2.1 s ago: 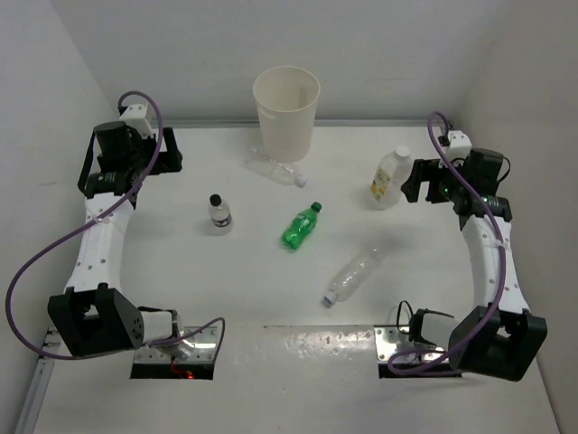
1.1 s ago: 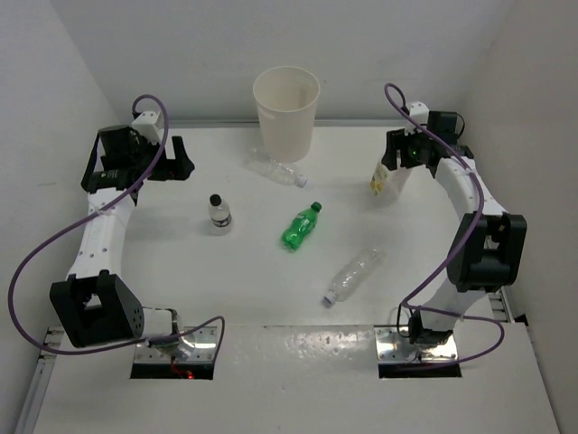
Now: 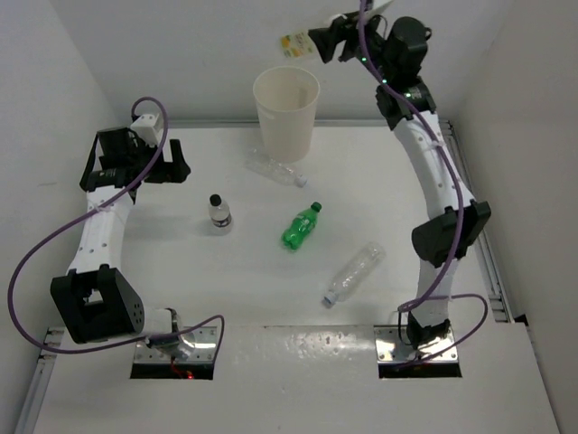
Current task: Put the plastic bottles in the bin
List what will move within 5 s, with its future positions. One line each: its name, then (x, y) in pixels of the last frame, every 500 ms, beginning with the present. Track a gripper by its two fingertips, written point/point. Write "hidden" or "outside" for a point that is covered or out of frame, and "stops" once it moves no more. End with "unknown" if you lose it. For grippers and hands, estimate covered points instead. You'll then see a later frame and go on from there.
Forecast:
white-capped bottle with yellow label: (310, 40) (285, 98) (286, 108) (288, 115) (285, 115) (287, 115) stops
small black-capped bottle: (219, 213) (219, 213) (219, 213) (219, 213) (226, 139) (251, 77) (270, 83) hidden hidden hidden hidden
robot's left gripper: (158, 166)/(188, 168) (160, 169)/(190, 172) (183, 190)/(206, 207) (205, 200)/(225, 216) (215, 177)/(230, 187) (246, 27)/(267, 40) (257, 76)/(276, 85) (250, 54)/(279, 67) (193, 45)/(231, 59) (171, 107)/(207, 115) (140, 108)/(180, 114)
robot's right gripper: (313, 30)/(336, 18) (286, 85)/(305, 75) (284, 71)/(310, 58) (359, 127)/(385, 116) (375, 232)/(395, 216) (380, 251)/(400, 234) (381, 250)/(401, 233) (376, 252)/(390, 230) (349, 278)/(338, 252) (338, 287)/(322, 268) (339, 302)/(325, 284)

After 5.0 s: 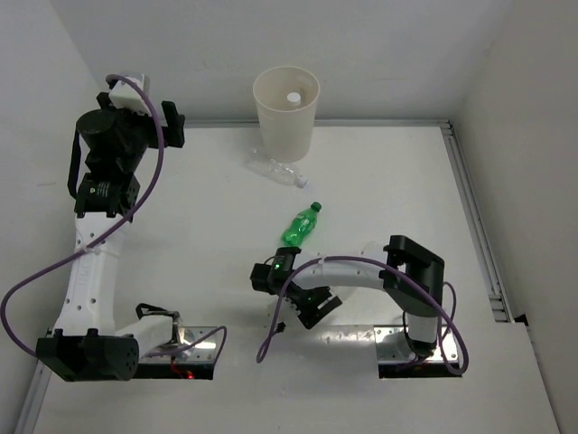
clear bottle with blue cap: (354, 274) (352, 272) (349, 268) hidden (322, 72) (309, 48) (293, 74) (282, 105) (280, 114) stops
robot's left gripper: (140, 108)/(180, 114) (135, 115)/(175, 121) (133, 116)/(173, 122) (138, 118)/(177, 124) (151, 127)/(187, 130) (160, 142)/(193, 145) (159, 147)/(193, 150) (170, 150)/(202, 158) (250, 175)/(272, 194) (289, 202)/(309, 219) (293, 220)/(313, 238)
robot's right gripper: (339, 302)/(325, 284) (346, 305)/(332, 287) (333, 289)/(327, 283) (257, 174)/(258, 163) (343, 32)/(352, 29) (326, 17)/(334, 16) (298, 53)/(305, 50) (267, 66)/(293, 52) (346, 63)/(375, 53) (368, 164)/(390, 165) (366, 173)/(387, 175)

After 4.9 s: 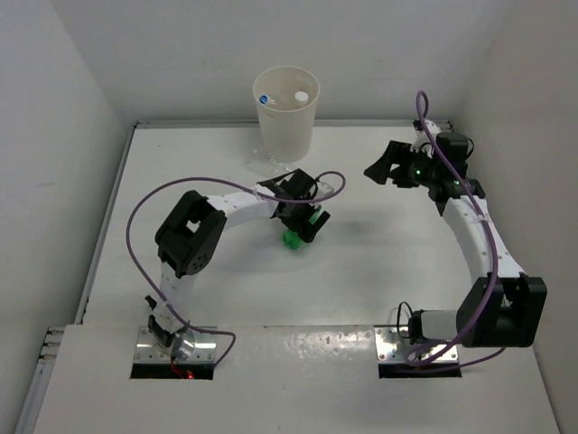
green bottle: (301, 226) (301, 226) (299, 223) (291, 42) (289, 46) (281, 80) (278, 87) stops
robot's left gripper: (292, 221)/(311, 238) (301, 208)/(319, 226) (296, 216)/(308, 229) (287, 34)/(310, 48) (275, 42)/(296, 50) (260, 34)/(291, 45) (260, 44)/(278, 66) (308, 163)/(300, 186) (311, 174)/(293, 193) (296, 170)/(278, 187) (287, 165)/(279, 173)
robot's right gripper: (367, 171)/(387, 173) (365, 177)/(385, 179) (366, 178)/(385, 180) (366, 183)/(385, 184) (367, 194)/(386, 195) (367, 196)/(387, 198) (367, 198)/(386, 199) (367, 201)/(387, 201) (366, 209)/(385, 209) (366, 217)/(385, 216) (370, 219)/(388, 219)

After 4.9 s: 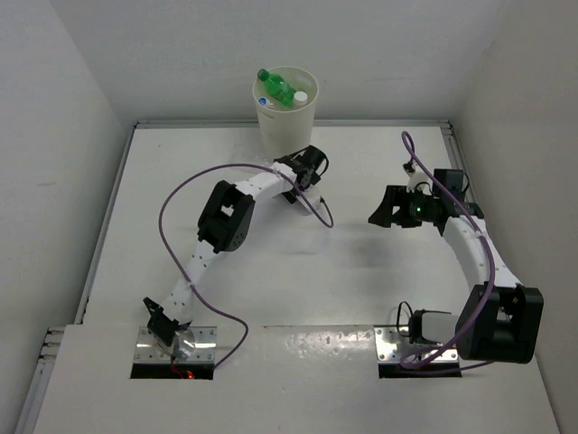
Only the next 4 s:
clear bottle with blue cap: (266, 165) (262, 160) hidden (280, 50) (288, 56) (293, 66) (294, 76) (293, 85) (292, 89)
robot's left gripper: (291, 163)/(275, 177) (297, 187)/(289, 194) (345, 122)/(344, 137) (256, 20)/(269, 28) (267, 34)/(279, 39) (273, 38)/(284, 43) (275, 64)/(286, 70) (264, 76)/(292, 89) (191, 77)/(228, 88)
robot's right gripper: (370, 219)/(388, 219) (370, 219)/(387, 218) (367, 217)/(383, 217) (362, 213)/(378, 214) (361, 214)/(377, 216) (361, 215)/(376, 216) (361, 216)/(377, 217) (359, 217)/(375, 218) (362, 202)/(382, 201)

